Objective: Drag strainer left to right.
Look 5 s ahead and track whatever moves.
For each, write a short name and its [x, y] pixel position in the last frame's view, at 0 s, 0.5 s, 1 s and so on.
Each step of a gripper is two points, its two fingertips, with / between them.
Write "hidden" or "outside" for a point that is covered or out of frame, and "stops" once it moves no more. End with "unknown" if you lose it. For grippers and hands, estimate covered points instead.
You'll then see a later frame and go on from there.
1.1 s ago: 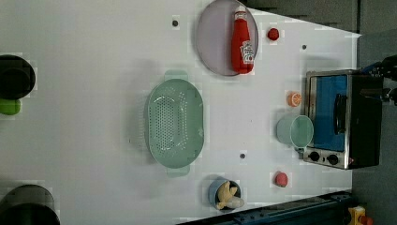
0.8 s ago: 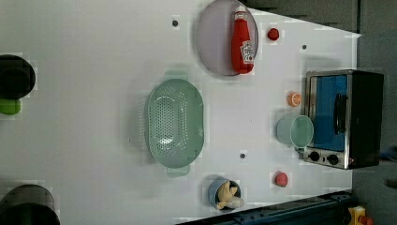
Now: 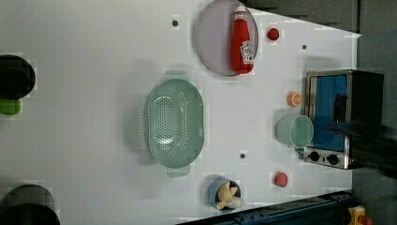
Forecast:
green oval strainer: [176, 123] [176, 123] [176, 123] [176, 123] [176, 123] [178, 123] [187, 121] [206, 119] [230, 119] [244, 116] [254, 117]
black two-finger gripper: [328, 126]/[345, 151] [198, 140]/[221, 164] [171, 133]/[185, 163] [166, 120]/[174, 150] [171, 113]/[176, 141] [178, 113]/[182, 141] [193, 109]/[196, 137] [214, 105]/[216, 133] [234, 105]/[235, 132] [247, 104]/[248, 129] [256, 104]/[259, 129]

